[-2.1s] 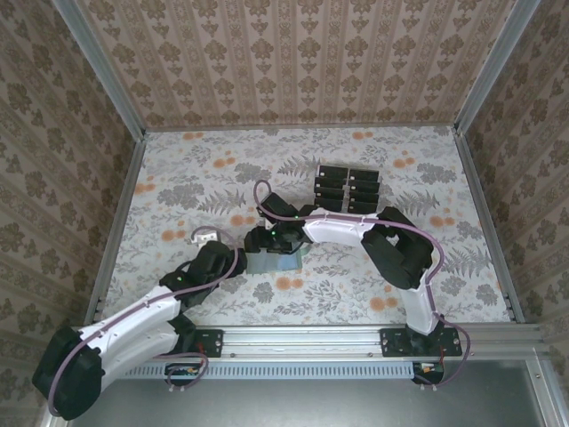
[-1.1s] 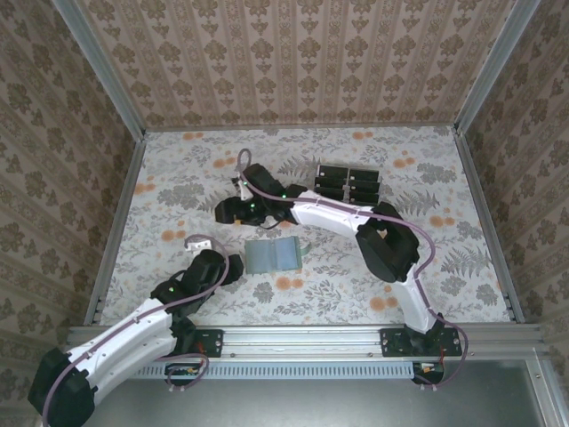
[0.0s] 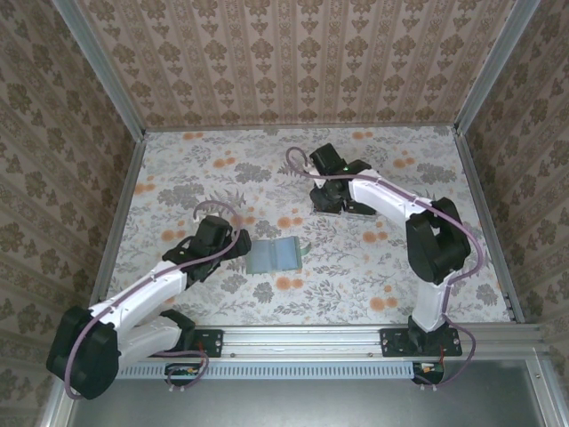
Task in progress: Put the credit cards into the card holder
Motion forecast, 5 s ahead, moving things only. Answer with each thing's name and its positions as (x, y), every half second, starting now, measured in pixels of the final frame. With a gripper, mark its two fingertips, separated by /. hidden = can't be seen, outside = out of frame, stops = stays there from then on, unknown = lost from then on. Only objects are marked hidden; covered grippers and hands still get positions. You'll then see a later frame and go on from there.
black credit card: (328, 205) (326, 206) (326, 207) (323, 208) (316, 208) (315, 202) (314, 196) (304, 209) (292, 226) (284, 243) (288, 253)
robot's left gripper: (213, 245)/(243, 238) (216, 244)/(245, 237) (217, 244)/(246, 237) (219, 243)/(248, 236) (220, 243)/(249, 236) (221, 243)/(249, 236) (220, 243)/(249, 236) (220, 245)/(250, 241) (226, 250)/(256, 253) (223, 253)/(254, 256) (221, 256)/(252, 258)
robot's right gripper: (320, 200)/(331, 193) (323, 206)/(332, 198) (326, 206)/(334, 199) (326, 204)/(329, 202) (321, 206)/(321, 205) (319, 203)/(320, 202) (316, 193)/(317, 192) (299, 209)/(300, 209) (299, 235)/(299, 235) (286, 243)/(287, 243) (292, 255)/(293, 255)

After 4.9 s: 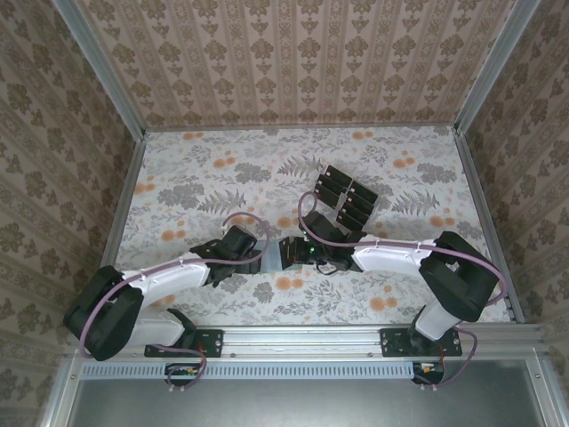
black credit card: (287, 253) (289, 255) (288, 252) (278, 249) (278, 247) (280, 248) (280, 250) (278, 252) (277, 253) stops
robot's left gripper: (222, 255)/(253, 258) (217, 260)/(248, 260) (215, 262)/(246, 261) (214, 262)/(245, 262) (219, 246)/(250, 245) (226, 256)/(257, 257) (220, 262)/(252, 262) stops

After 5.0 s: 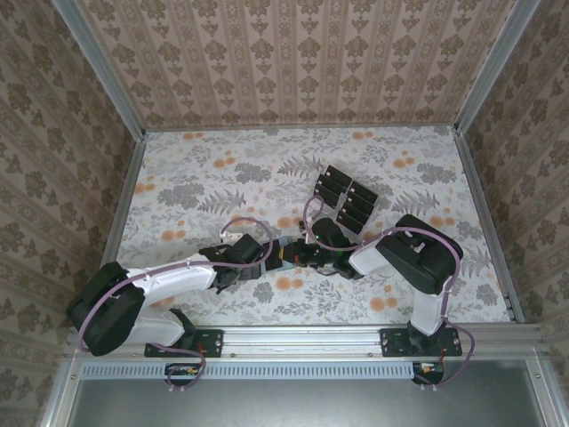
robot's left gripper: (218, 265)/(250, 264) (219, 265)/(250, 264) (219, 265)/(251, 264) (219, 265)/(251, 264) (219, 265)/(251, 264) (219, 265)/(251, 264) (212, 264)/(244, 262) (209, 266)/(241, 263) (211, 265)/(242, 262) (203, 258)/(234, 252) (201, 264)/(232, 258)
robot's right gripper: (281, 254)/(281, 255) (280, 254)/(280, 255) (281, 252)/(282, 253) (281, 253)/(281, 253) (280, 254)/(280, 254) (278, 254)/(279, 255) (279, 255)/(279, 255) (278, 255)/(278, 255) (274, 257)/(276, 257) (273, 246)/(284, 246) (283, 249)/(283, 249)

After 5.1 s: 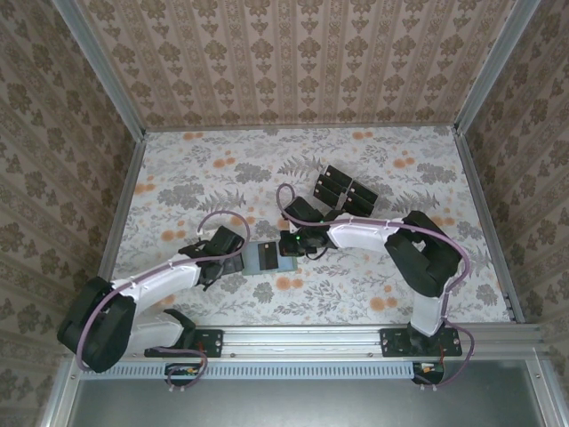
light blue card holder: (269, 256) (269, 256) (269, 256) (269, 256) (271, 256) (275, 255) stops
robot's left gripper: (201, 265)/(232, 258) (206, 264)/(236, 258) (207, 263)/(238, 258) (207, 263)/(238, 258) (202, 262)/(233, 256) (204, 262)/(235, 257) (208, 261)/(239, 257) (214, 255)/(245, 251) (223, 250)/(254, 247) stops
robot's right gripper: (282, 251)/(283, 251) (277, 254)/(277, 254) (270, 254)/(271, 254) (267, 255)/(267, 255) (270, 252)/(271, 252) (287, 254)/(288, 254) (293, 253)/(294, 253) (287, 249)/(288, 249) (285, 254)/(286, 254) (285, 255)/(285, 255) (280, 255)/(281, 255)

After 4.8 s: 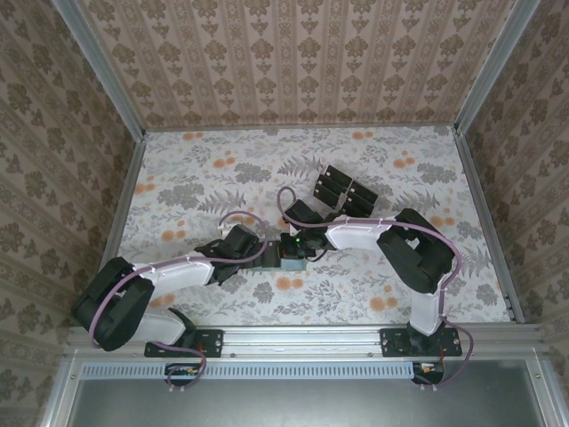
robot's left gripper: (225, 254)/(255, 251) (223, 254)/(253, 251) (212, 257)/(243, 252) (216, 257)/(247, 253) (217, 256)/(247, 253) (206, 251)/(237, 244) (207, 252)/(238, 245) (206, 262)/(237, 257) stops
robot's right gripper: (282, 255)/(282, 255) (279, 255)/(279, 255) (278, 255)/(279, 255) (276, 255)/(276, 255) (274, 255)/(274, 255) (279, 248)/(280, 248) (276, 250)/(277, 250) (276, 255)/(277, 255) (274, 260)/(275, 260) (270, 259)/(271, 259) (269, 259)/(270, 259)

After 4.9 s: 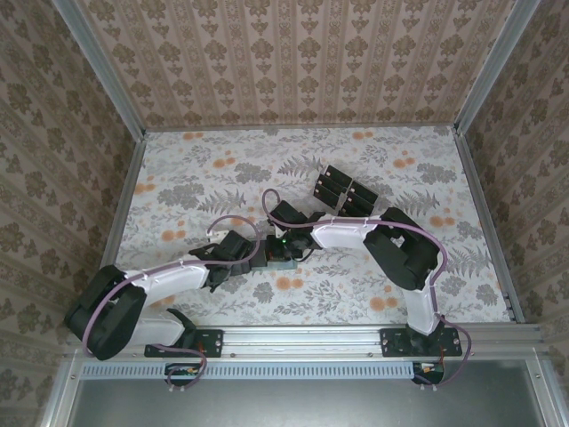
light blue card holder: (269, 254) (276, 253) (282, 253) (282, 253) (281, 253) stops
black credit card: (258, 254) (265, 253) stops
robot's left gripper: (209, 264)/(240, 259) (210, 263)/(241, 257) (209, 263)/(239, 257) (210, 263)/(240, 257) (211, 264)/(241, 258) (210, 263)/(241, 258) (211, 263)/(242, 258) (212, 263)/(243, 258) (217, 257)/(248, 253) (223, 255)/(254, 252) (229, 255)/(260, 252)
robot's right gripper: (268, 259)/(269, 259) (281, 258)/(282, 258) (279, 249)/(280, 249) (280, 247)/(281, 247) (279, 249)/(280, 249) (281, 252)/(282, 252) (277, 260)/(278, 260) (273, 258)/(274, 258) (284, 240)/(295, 239) (287, 244)/(298, 242) (284, 245)/(296, 244)

